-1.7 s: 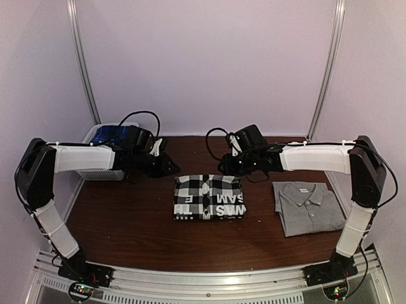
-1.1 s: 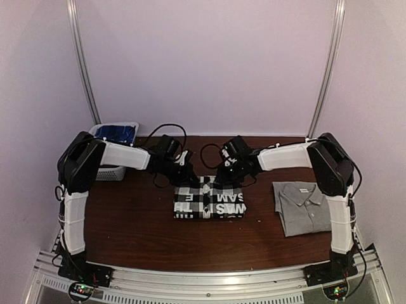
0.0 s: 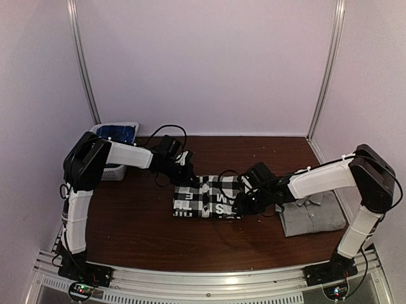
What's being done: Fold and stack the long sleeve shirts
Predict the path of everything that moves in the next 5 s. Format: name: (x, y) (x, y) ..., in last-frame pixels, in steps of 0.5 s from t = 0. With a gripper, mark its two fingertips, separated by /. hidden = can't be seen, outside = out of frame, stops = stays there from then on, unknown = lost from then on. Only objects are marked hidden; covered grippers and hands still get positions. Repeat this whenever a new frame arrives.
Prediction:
black and white plaid shirt: (208, 196) (208, 196) (207, 196) (207, 196) (207, 196) (207, 196) (207, 196) (207, 198) (199, 198) (183, 196) (173, 191)
robot's left gripper: (197, 182)/(197, 182) (194, 177)/(197, 177) (183, 191)/(186, 190) (178, 208)/(181, 207) (169, 198)/(173, 197) (169, 201)/(176, 199) (173, 199)/(180, 197) (181, 201)/(182, 201) (173, 198)/(173, 198) (155, 195)/(156, 195) (153, 180)/(153, 180)
robot's right gripper: (232, 210)/(238, 210) (235, 203)/(242, 204) (212, 198)/(220, 197) (216, 210)/(223, 209) (225, 186)/(231, 186) (236, 191)/(241, 191) (236, 185)/(242, 186) (238, 185)/(243, 186) (230, 187)/(236, 188) (199, 184)/(204, 184) (191, 197)/(195, 197)

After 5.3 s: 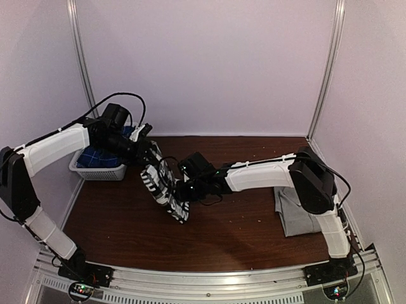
black and white plaid shirt: (165, 184) (162, 180) (165, 177) (190, 190) (206, 199) (207, 200) (207, 200) (205, 200) (199, 201) stops
robot's left gripper: (156, 163)/(157, 163) (165, 158)/(166, 158) (169, 157)/(170, 157) (194, 167)/(194, 167) (228, 184)/(239, 183) (173, 184)/(184, 181) (173, 199)/(184, 197) (180, 200)/(182, 200) (170, 199)/(172, 198) (158, 203)/(166, 202) (174, 205)/(178, 205)
robot's right gripper: (175, 196)/(179, 196) (161, 193)/(165, 193) (170, 184)/(178, 187) (209, 151)/(218, 155) (238, 163)/(251, 167) (241, 191)/(255, 193) (234, 202)/(247, 205) (229, 202)/(233, 203) (220, 195)/(222, 195) (226, 196)/(233, 197) (217, 202)/(223, 202)

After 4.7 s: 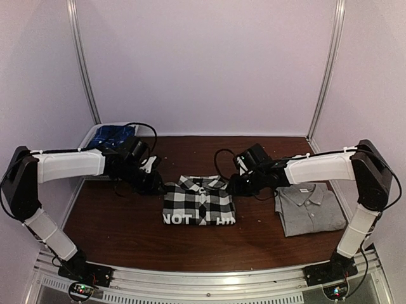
black and white plaid shirt: (199, 201) (199, 202) (199, 202) (200, 202) (200, 202) (200, 202) (199, 202) (199, 202) (173, 200) (167, 200) (166, 200)
robot's left gripper: (160, 194)/(167, 193) (173, 216)/(177, 216) (172, 215)/(176, 214) (171, 194)/(174, 193) (162, 194)/(168, 192) (158, 207)/(167, 204) (167, 210)/(172, 208) (169, 208)/(170, 208) (144, 206)/(144, 206) (132, 207)/(138, 206) (134, 188)/(143, 187)
robot's right gripper: (226, 191)/(233, 192) (223, 212)/(227, 212) (225, 213)/(230, 213) (224, 194)/(228, 195) (229, 193)/(234, 194) (233, 180)/(245, 181) (239, 180)/(251, 181) (241, 182)/(253, 183) (248, 188)/(261, 188) (260, 195)/(274, 196) (270, 203)/(283, 203)

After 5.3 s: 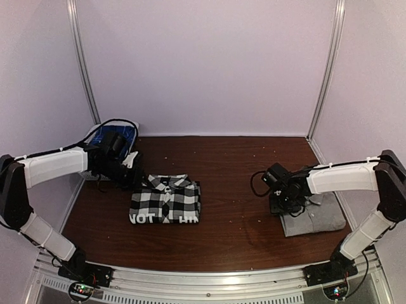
black and white plaid shirt: (166, 200) (166, 200) (166, 200) (166, 200) (166, 200) (166, 200) (166, 200) (166, 200) (166, 200) (165, 199) (169, 192)
grey button-up shirt: (307, 208) (305, 208) (281, 205) (261, 204) (242, 204) stops
robot's left gripper: (142, 189)/(151, 187) (147, 188)/(155, 187) (146, 194)/(154, 192) (144, 196)/(152, 195) (144, 198)/(152, 196) (141, 196)/(149, 195) (127, 197)/(135, 194) (130, 204)/(139, 200) (133, 207)/(143, 203) (140, 204)/(141, 204) (141, 192)/(142, 191)
robot's right gripper: (273, 209)/(286, 208) (281, 210)/(282, 210) (252, 205)/(253, 204) (225, 202)/(225, 202) (212, 204)/(212, 204) (200, 203)/(212, 201) (187, 196)/(200, 196) (187, 204)/(200, 204) (189, 204)/(203, 204) (189, 202)/(194, 202) (186, 188)/(187, 188)

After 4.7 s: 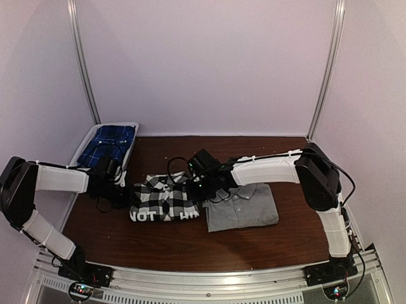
black and white plaid shirt: (165, 198) (172, 187) (217, 186) (238, 189) (242, 193) (242, 198) (242, 198) (242, 198) (242, 198) (246, 193) (264, 180)
grey button-up shirt: (240, 204) (240, 204) (240, 204) (240, 204) (240, 204) (240, 204) (240, 204) (240, 204) (240, 204) (244, 199) (263, 184)
robot's left gripper: (140, 202)/(140, 202) (148, 184)/(149, 183) (188, 181)/(189, 181) (213, 189)/(213, 189) (215, 194)/(218, 194) (205, 204)/(215, 202) (176, 182)/(192, 178) (157, 178)/(173, 172) (154, 180)/(170, 175) stops
robot's right gripper: (189, 197)/(190, 197) (192, 184)/(193, 184) (237, 179)/(238, 179) (261, 185)/(262, 185) (266, 190)/(270, 190) (263, 184)/(277, 184) (225, 192)/(242, 191) (188, 213)/(208, 210) (183, 224)/(202, 222) (196, 221)/(215, 220) (220, 196)/(237, 198)

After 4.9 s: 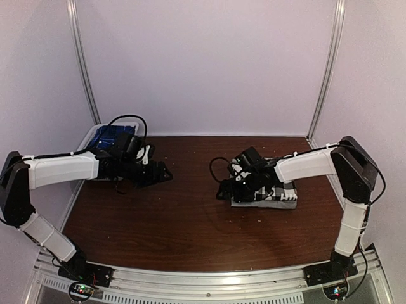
black and white plaid shirt: (263, 181) (276, 175) (280, 174) (280, 171) (281, 157) (282, 149) stops
grey button-up shirt: (262, 185) (276, 179) (279, 177) (279, 175) (280, 161) (280, 152) stops
robot's left gripper: (156, 182)/(172, 177) (157, 181)/(173, 176) (158, 183)/(174, 179) (159, 183)/(174, 178) (158, 184)/(174, 179) (158, 184)/(173, 179) (161, 176)/(177, 171) (158, 165)/(174, 161) (151, 163)/(168, 161) (146, 154)/(164, 154) (145, 152)/(164, 152)
robot's right gripper: (218, 197)/(235, 199) (236, 190)/(254, 192) (251, 202)/(270, 206) (268, 196)/(282, 198) (276, 177)/(288, 180) (274, 166)/(286, 169) (273, 167)/(291, 171) (261, 176)/(283, 179) (242, 166)/(266, 169) (246, 143)/(269, 148) (258, 132)/(281, 139)

